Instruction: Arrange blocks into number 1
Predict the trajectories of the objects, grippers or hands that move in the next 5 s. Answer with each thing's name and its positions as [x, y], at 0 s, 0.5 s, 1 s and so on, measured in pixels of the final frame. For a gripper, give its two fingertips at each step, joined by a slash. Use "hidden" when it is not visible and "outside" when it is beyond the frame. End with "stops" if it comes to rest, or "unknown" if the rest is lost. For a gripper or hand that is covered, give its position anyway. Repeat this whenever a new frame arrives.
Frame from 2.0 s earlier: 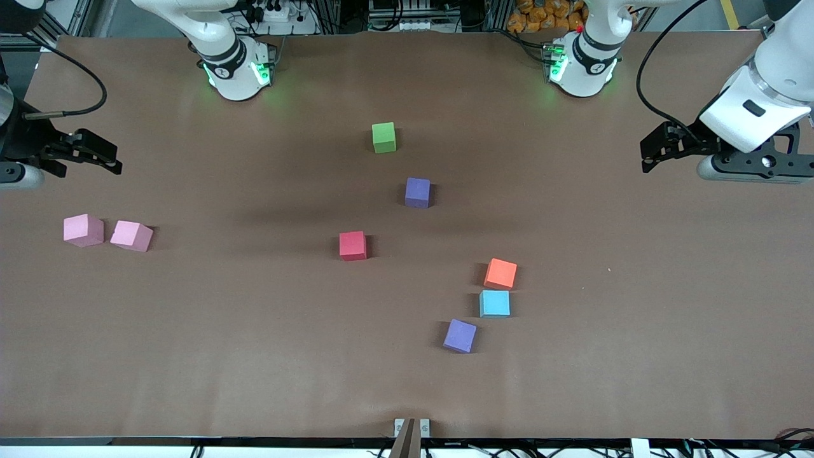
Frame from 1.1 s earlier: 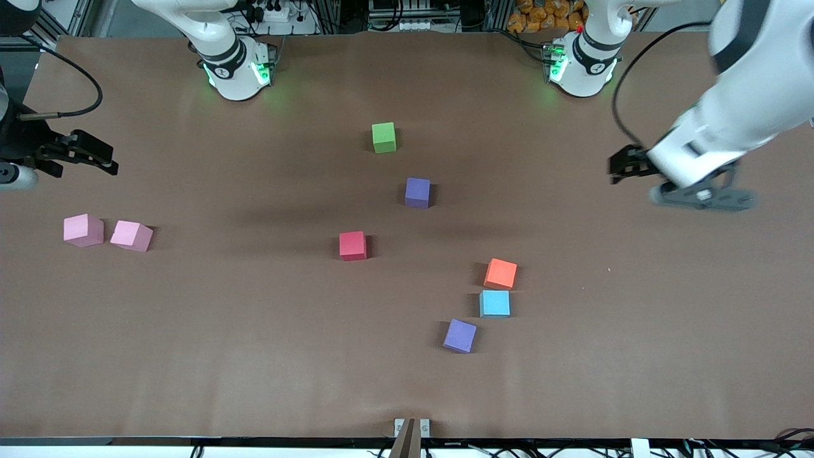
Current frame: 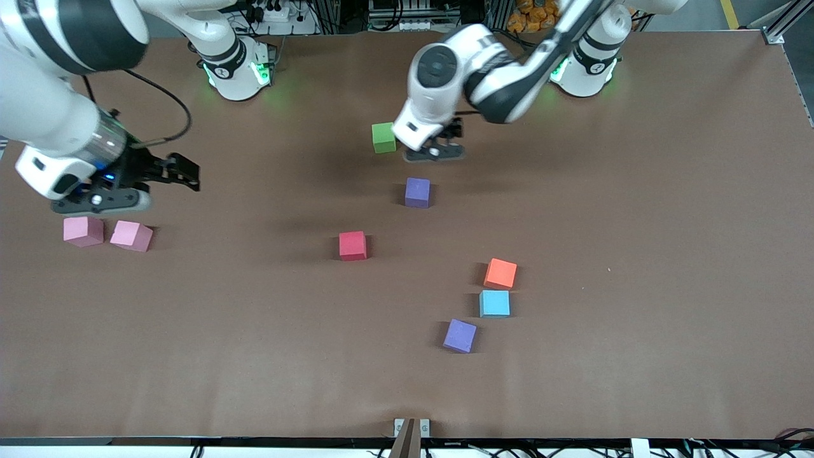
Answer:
green block: [384, 137] [384, 137] [384, 137] [383, 144] [381, 150] [373, 160] stops
robot's left gripper: [408, 143]/[443, 140] [371, 138]/[402, 131] [364, 132]/[394, 126] [366, 135]/[395, 129] [374, 140]/[392, 137] [361, 159]/[380, 159] [355, 156]/[378, 157] [353, 165]/[385, 164] [390, 189]/[424, 188] [398, 190]/[431, 191] [400, 188]/[432, 190]
robot's right gripper: [151, 192]/[197, 187] [180, 217]/[223, 212] [182, 232]/[223, 229] [184, 235]/[224, 232] [188, 238]/[228, 236] [188, 239]/[228, 236] [188, 239]/[229, 236] [189, 239]/[229, 237] [198, 237]/[238, 236] [233, 236]/[273, 236] [253, 251]/[291, 251]

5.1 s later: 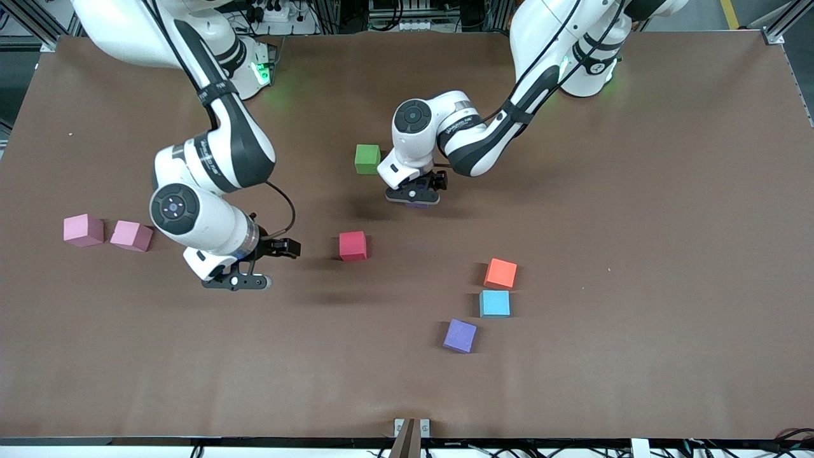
purple block: [417, 192] [414, 176] [410, 160] [400, 148] [384, 139] [372, 133] [372, 137] stops
red block: [352, 246] [352, 246] [352, 246] [352, 246] [352, 246] [352, 246] [350, 249] [349, 251] [340, 254] [310, 258] [292, 262]
robot's left gripper: [400, 188]/[432, 191] [407, 190]/[427, 191] [405, 169]/[425, 171] [384, 125]/[403, 126] [360, 116]/[378, 116] [361, 128]/[379, 128] [358, 131]/[376, 130] [359, 139]/[377, 138] [356, 140]/[380, 140] [357, 136]/[388, 135] [372, 149]/[406, 144]
robot's right gripper: [256, 254]/[293, 254] [285, 258]/[320, 257] [326, 256]/[359, 253] [337, 252]/[370, 247] [337, 252]/[371, 245] [337, 252]/[370, 244] [336, 252]/[369, 244] [341, 252]/[363, 247] [329, 258]/[350, 254] [294, 262]/[316, 260] [275, 265]/[298, 265]

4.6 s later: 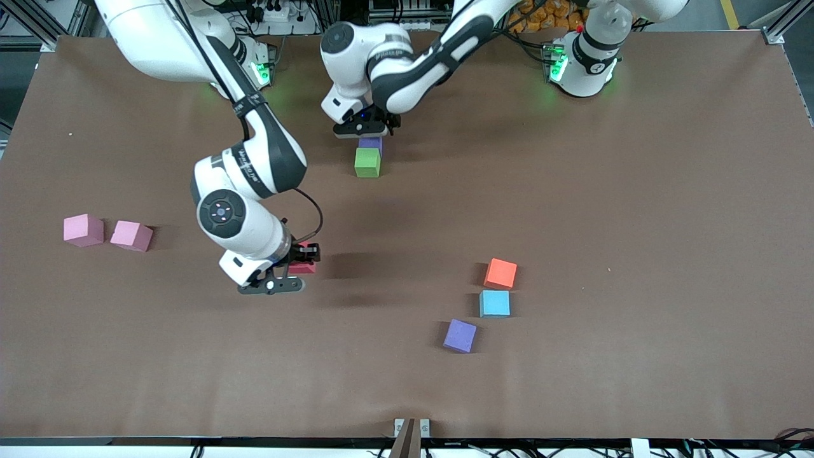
red block: [301, 260] [288, 262] [283, 263] [281, 263] [280, 263] [280, 263] [281, 260] [285, 254] [300, 245] [330, 229] [354, 206]
robot's left gripper: [358, 133]/[389, 132] [384, 167]/[419, 160] [439, 220]/[475, 210] [490, 247]/[528, 238] [494, 246]/[532, 238] [505, 239]/[541, 229] [502, 220]/[536, 210] [500, 217]/[534, 206] [507, 212]/[541, 201] [523, 212]/[558, 202] [519, 217]/[553, 208]
robot's right gripper: [288, 263]/[311, 261] [272, 266]/[295, 265] [269, 266]/[293, 265] [267, 266]/[290, 266] [267, 266]/[290, 266] [267, 266]/[290, 266] [269, 264]/[293, 264] [272, 257]/[295, 256] [283, 250]/[307, 249] [318, 231]/[341, 230] [346, 209]/[367, 208]

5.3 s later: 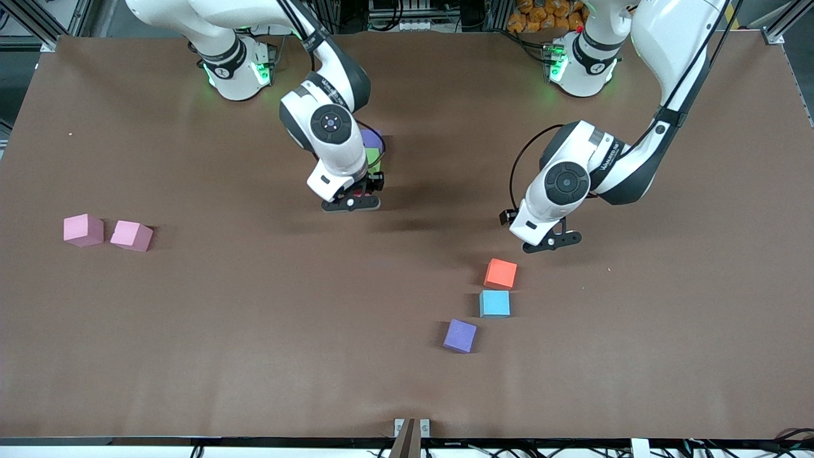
robot's left gripper: [511, 222]/[545, 214] [498, 234]/[533, 227] [495, 249]/[529, 245] [486, 258]/[521, 255] [488, 265]/[523, 265] [491, 265]/[526, 270] [484, 262]/[519, 269] [489, 267]/[524, 276] [490, 269]/[524, 282] [484, 262]/[516, 278] [493, 270]/[526, 285]
robot's right gripper: [348, 195]/[369, 193] [350, 190]/[371, 187] [353, 188]/[373, 186] [357, 185]/[376, 183] [356, 185]/[376, 183] [350, 186]/[381, 184] [323, 200]/[358, 199] [230, 214]/[267, 217] [157, 212]/[190, 224] [117, 208]/[147, 221] [104, 213]/[135, 222]

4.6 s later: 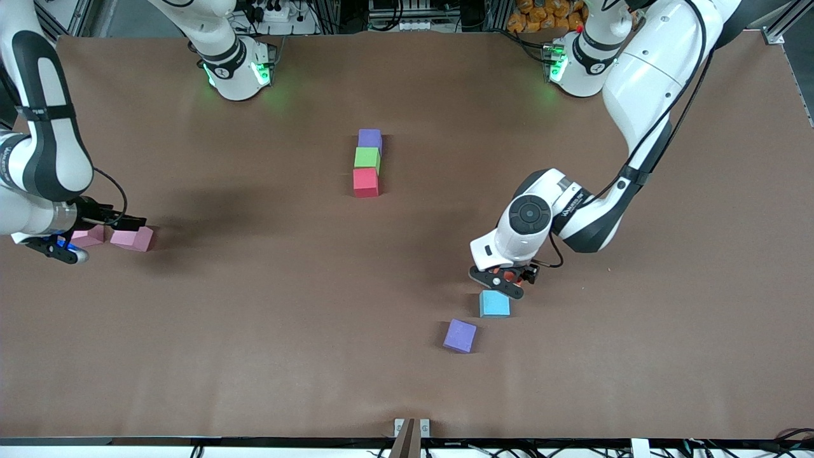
orange block: [500, 274] [500, 274] [500, 274] [500, 274] [500, 274] [500, 274] [500, 274] [498, 270] [491, 254] [434, 177] [395, 99]
robot's left gripper: [486, 263]/[518, 279] [494, 272]/[527, 287] [495, 272]/[527, 288] [494, 272]/[526, 288] [491, 271]/[524, 287] [489, 270]/[522, 286] [489, 267]/[520, 282] [492, 271]/[514, 278] [479, 255]/[503, 258] [416, 176]/[439, 174] [383, 99]/[404, 95]
robot's right gripper: [112, 209]/[143, 222] [102, 214]/[133, 222] [100, 215]/[130, 223] [105, 222]/[136, 226] [109, 227]/[140, 229] [113, 231]/[140, 232] [117, 234]/[140, 235] [121, 235]/[140, 236] stops

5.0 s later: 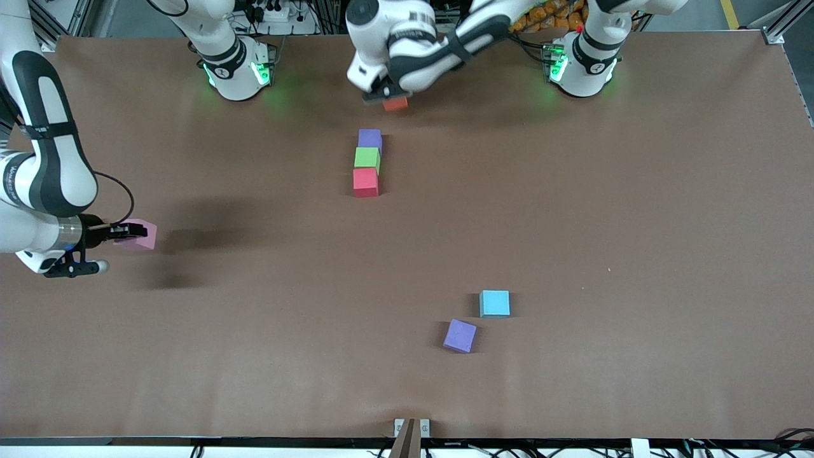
orange block: [394, 97] [384, 93] [378, 103] [374, 116] [373, 122] [373, 124] [373, 126] [373, 127] hidden [373, 127] [373, 127]
pink block: [137, 234] [147, 235] [152, 236] [156, 239] [161, 241] [173, 241] [189, 241] [205, 241] [232, 238] [280, 230] [319, 224]
robot's left gripper: [383, 97]/[403, 93] [367, 78]/[387, 76] [368, 106]/[388, 103] [361, 112]/[381, 112] [362, 116]/[382, 115] [361, 123]/[381, 123] [357, 125]/[384, 126] [356, 118]/[386, 117] [361, 127]/[395, 125] [427, 208]/[464, 202] [519, 262]/[556, 252]
robot's right gripper: [124, 234]/[144, 232] [134, 236]/[153, 234] [141, 237]/[161, 235] [143, 239]/[163, 237] [150, 242]/[171, 240] [159, 242]/[179, 241] [166, 243]/[187, 241] [192, 242]/[213, 240] [219, 238]/[240, 237] [266, 230]/[288, 228] [313, 220]/[334, 220]

